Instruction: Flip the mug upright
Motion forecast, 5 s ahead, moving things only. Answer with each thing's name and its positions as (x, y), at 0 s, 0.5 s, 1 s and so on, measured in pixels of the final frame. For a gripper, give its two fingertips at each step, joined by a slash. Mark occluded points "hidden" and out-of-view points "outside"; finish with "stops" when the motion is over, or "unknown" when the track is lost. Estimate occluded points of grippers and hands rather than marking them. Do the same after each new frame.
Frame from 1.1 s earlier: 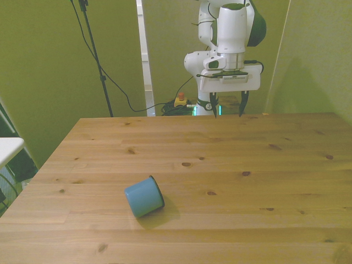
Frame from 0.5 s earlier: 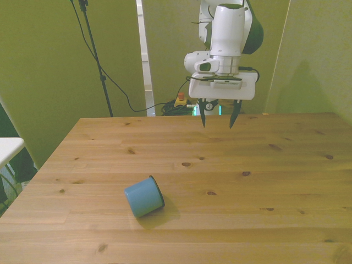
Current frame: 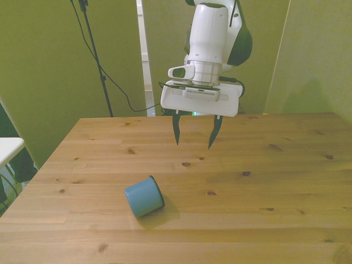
blue enamel mug: (145, 197) (145, 197) (145, 197) (145, 197) (145, 197) (145, 197) (145, 197) (144, 197) (144, 199) (142, 200) (152, 161)
gripper: (179, 142)/(207, 146) (156, 158)/(186, 164) (146, 160)/(174, 171) (145, 166)/(170, 178) (138, 173)/(162, 188) (130, 180)/(154, 196) (124, 179)/(148, 197) (126, 182)/(146, 198) (130, 188)/(143, 197) (133, 188)/(134, 190) (140, 152)/(140, 152)

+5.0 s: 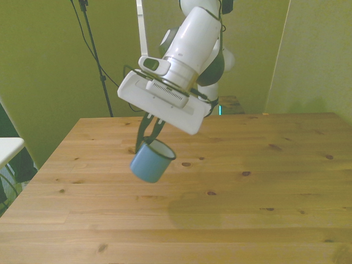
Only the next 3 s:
blue enamel mug: (152, 161) (193, 154) (226, 152) (232, 164) (237, 167) stops
gripper: (140, 152)/(140, 152) (194, 139)/(194, 139) (211, 155)/(211, 155) (217, 166)/(217, 166) (224, 169)/(224, 169) (224, 168)/(225, 168) (207, 151)/(221, 148)

